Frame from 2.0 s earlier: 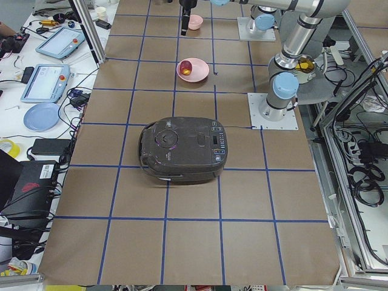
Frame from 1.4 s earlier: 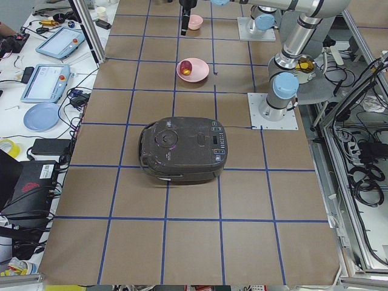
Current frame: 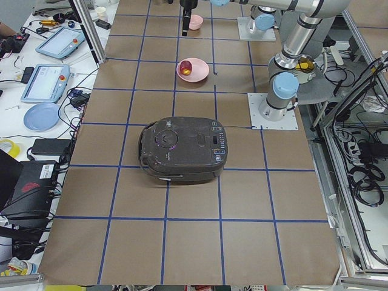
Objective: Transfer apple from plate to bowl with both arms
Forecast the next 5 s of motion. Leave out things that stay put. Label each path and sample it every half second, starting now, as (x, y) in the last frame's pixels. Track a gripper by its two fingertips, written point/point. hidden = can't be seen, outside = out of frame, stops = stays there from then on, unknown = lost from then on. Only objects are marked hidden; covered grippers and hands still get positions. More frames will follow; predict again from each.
red-yellow apple: (186, 67) (186, 67) (186, 67) (186, 67) (186, 67) (186, 67) (186, 67) (186, 67) (184, 65) (182, 62) (179, 56)
left gripper: (184, 36)/(185, 33) (184, 37)/(185, 34) (184, 38)/(184, 35) (184, 40)/(184, 37) (185, 47)/(185, 43) (186, 55)/(185, 50) (186, 63)/(185, 58) (185, 70)/(185, 65) (183, 68)/(183, 63) (181, 65)/(181, 59) (179, 59)/(179, 54)

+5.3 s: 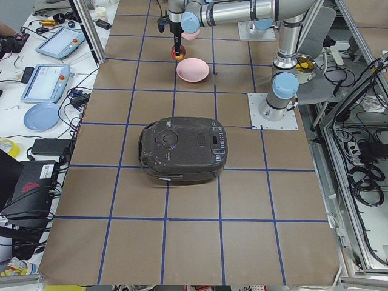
red-yellow apple: (178, 53) (180, 50) (182, 47) (184, 44) (190, 40) (194, 39) (194, 42) stops
small pink bowl: (190, 32) (192, 37) (193, 41) (195, 45) stops
left gripper: (178, 56)/(178, 50) (180, 53)/(180, 48) (183, 50)/(181, 45) (186, 47)/(184, 42) (193, 43)/(189, 39) (197, 42)/(192, 37) (197, 44)/(193, 39) (197, 44)/(193, 40) (193, 36)/(191, 32) (190, 32)/(190, 29) (187, 35)/(188, 32)
right gripper: (190, 27)/(189, 25) (191, 31)/(190, 29) (192, 35)/(191, 33) (193, 37)/(191, 35) (188, 25)/(187, 22) (185, 18)/(184, 15) outside outside outside outside outside

